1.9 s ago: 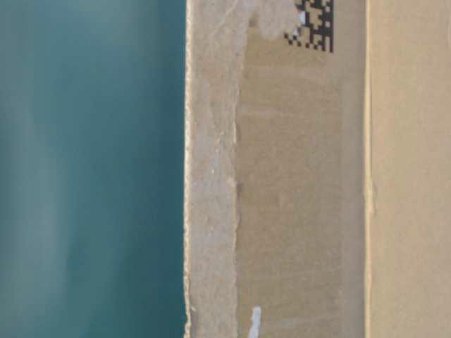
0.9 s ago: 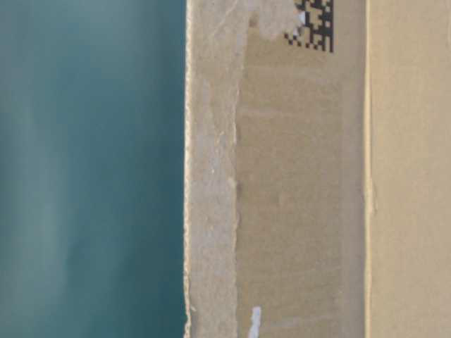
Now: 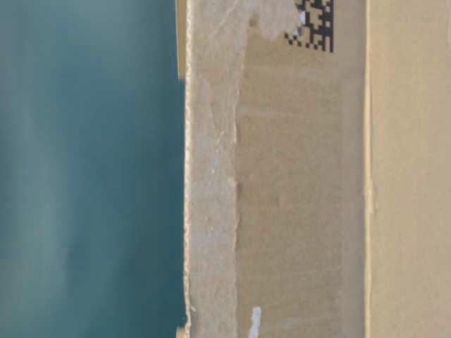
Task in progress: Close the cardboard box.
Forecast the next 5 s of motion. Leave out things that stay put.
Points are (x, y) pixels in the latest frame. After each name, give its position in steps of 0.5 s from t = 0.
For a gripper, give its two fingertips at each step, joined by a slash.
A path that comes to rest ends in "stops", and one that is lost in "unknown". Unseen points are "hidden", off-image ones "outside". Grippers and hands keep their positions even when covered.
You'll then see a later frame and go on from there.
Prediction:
cardboard box: (319, 169) (319, 169) (319, 169) (319, 169) (319, 169) (319, 169) (319, 169) (319, 169) (316, 169) (317, 169) (341, 171)
left gripper: outside outside (300, 271)/(295, 267) (275, 210)/(269, 206) (268, 168)/(263, 164) (284, 162)/(278, 158) stops
right gripper: outside (227, 92)/(231, 87) (290, 90)/(295, 85) (292, 90)/(296, 85) (292, 90)/(296, 85) (292, 90)/(296, 85) (232, 105)/(240, 98) outside outside outside (282, 46)/(293, 42)

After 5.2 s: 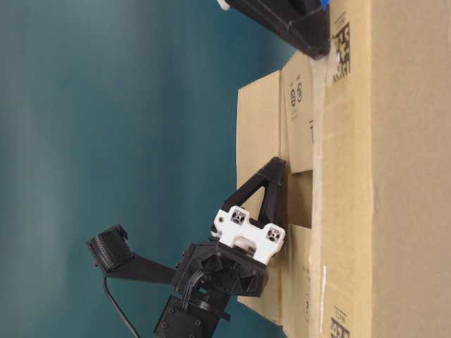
cardboard box: (350, 173) (337, 175) (338, 175) (338, 175) (336, 175) (326, 175) (340, 174) (360, 172) (368, 172) stops
left gripper: (285, 162)/(279, 158) (250, 160)/(244, 156) (182, 180)/(176, 176) (231, 209)/(227, 204) (238, 208)/(235, 203) (221, 199)/(218, 193) (247, 204)/(243, 197) (285, 213)/(280, 206) (300, 217)/(295, 209) (299, 217)/(294, 210) (269, 251)/(260, 244)
right gripper: (316, 58)/(327, 54) (316, 61)/(327, 57) (316, 64)/(327, 59) (316, 65)/(327, 60) (316, 66)/(326, 61) (315, 66)/(326, 61) (313, 68)/(324, 63) (312, 70)/(322, 65) (303, 75)/(313, 71) (297, 79)/(307, 74) (296, 79)/(306, 75)

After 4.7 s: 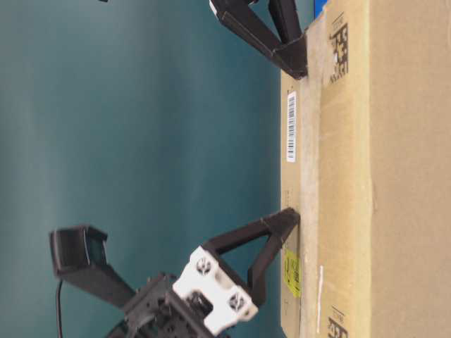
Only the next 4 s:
left gripper: (299, 218)/(294, 210) (246, 279)/(235, 274) (296, 329)/(287, 323) (313, 322)/(304, 315) (313, 320)/(304, 314) stops

